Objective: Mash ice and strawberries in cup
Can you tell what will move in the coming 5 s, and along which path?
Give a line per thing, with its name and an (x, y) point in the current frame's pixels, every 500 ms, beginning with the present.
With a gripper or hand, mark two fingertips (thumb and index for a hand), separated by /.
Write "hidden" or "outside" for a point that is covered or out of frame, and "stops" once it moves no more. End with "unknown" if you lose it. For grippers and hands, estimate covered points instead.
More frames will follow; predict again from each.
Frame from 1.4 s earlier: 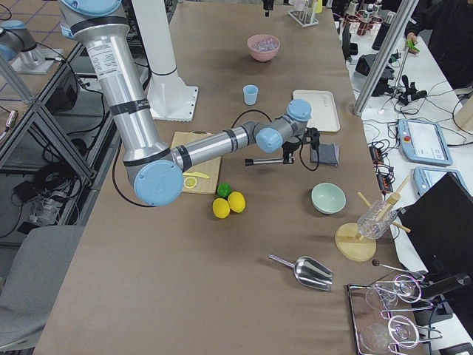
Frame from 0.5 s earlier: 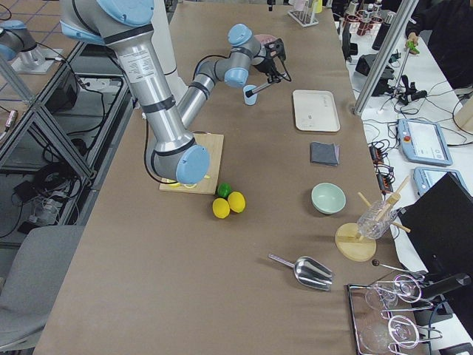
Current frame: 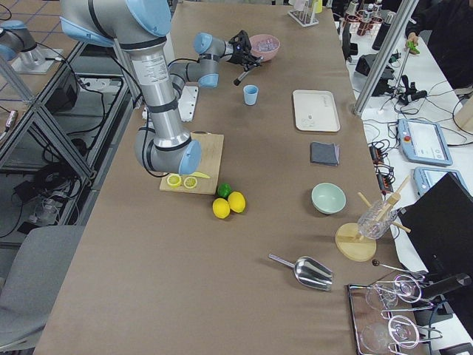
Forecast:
metal muddler with black tip: (248, 71) (251, 72) (254, 74) (257, 75) (257, 78) (257, 74) (259, 73) (261, 75) (261, 70) (261, 66) (266, 70)
reacher tool with green handle: (403, 67) (404, 65) (405, 63) (406, 61) (400, 51) (411, 62) (411, 65) (408, 65) stops
hand on the left: (415, 41)/(409, 44) (416, 40)/(410, 43) (417, 38)/(411, 42) (418, 37)/(412, 41) (420, 30)/(414, 33) (419, 37)/(412, 41) stops
robot's right gripper: (257, 61)/(259, 65) (261, 56)/(264, 60) (263, 59)/(265, 63) (262, 63)/(265, 67) (262, 65)/(264, 69) (262, 63)/(265, 66) (266, 52)/(269, 56) (266, 61)/(269, 65) (265, 65)/(267, 69) (266, 57)/(268, 61) (271, 54)/(274, 58)

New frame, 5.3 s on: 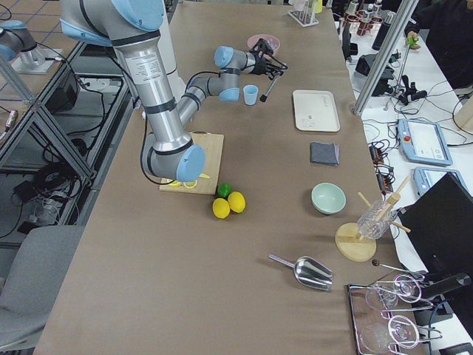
metal muddler with black tip: (273, 83) (268, 114) (264, 145) (260, 170) (259, 176) (257, 181) stops
robot's left gripper: outside/(268, 6) (270, 0)/(267, 7) (269, 1)/(267, 8) (269, 2)/(267, 8) (270, 1)/(267, 8) (270, 1)/(268, 8) (271, 1)/(268, 8) outside/(269, 2) outside stops
robot's right gripper: (280, 71)/(283, 75) (290, 110)/(292, 115) (282, 149)/(283, 154) (276, 171)/(276, 176) (271, 179)/(271, 184) (271, 181)/(271, 187) (278, 172)/(278, 189) (283, 182)/(285, 202) (264, 221)/(268, 246) (243, 245)/(245, 272) (241, 247)/(243, 274)

